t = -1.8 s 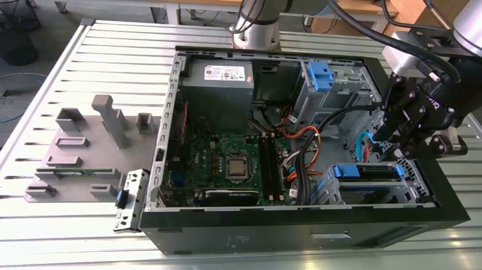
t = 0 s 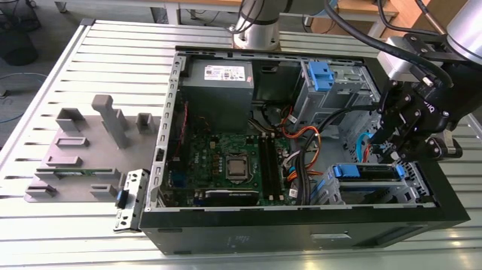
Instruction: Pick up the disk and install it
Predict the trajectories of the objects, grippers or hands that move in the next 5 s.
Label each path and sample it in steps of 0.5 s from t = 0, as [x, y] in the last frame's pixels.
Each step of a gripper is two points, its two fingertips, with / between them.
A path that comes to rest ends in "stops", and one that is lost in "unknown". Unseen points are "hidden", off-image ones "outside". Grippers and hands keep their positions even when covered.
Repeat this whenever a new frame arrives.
gripper: [378, 142]/[386, 160] [378, 142]/[386, 160] [379, 147]/[384, 156] [381, 150]/[382, 153] [381, 150]/[382, 153] [379, 150]/[381, 154] [379, 152]/[381, 155] [379, 153]/[380, 156] [379, 156]/[381, 159] stops

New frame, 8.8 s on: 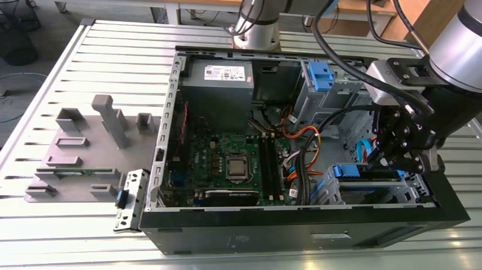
gripper: [375, 162]/[376, 165] [374, 162]/[376, 166] [374, 163]/[375, 166] [374, 163]/[375, 166] [373, 161]/[376, 168] [374, 160]/[377, 167] [376, 158]/[380, 165] [379, 155]/[382, 163] [382, 152]/[386, 159] [383, 152]/[387, 159] [386, 152]/[390, 159]

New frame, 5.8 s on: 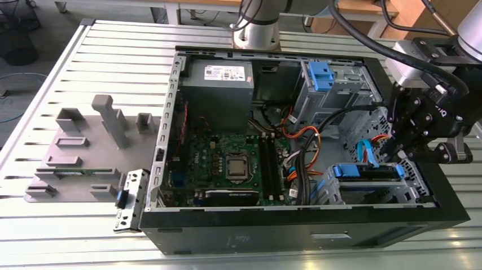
gripper: [389, 151]/[393, 159] [389, 151]/[393, 159] [389, 150]/[393, 158] [389, 149]/[392, 157] [388, 148]/[392, 156] [388, 148]/[392, 156] [387, 147]/[391, 155] [386, 146]/[389, 154] [384, 144]/[388, 151] stops

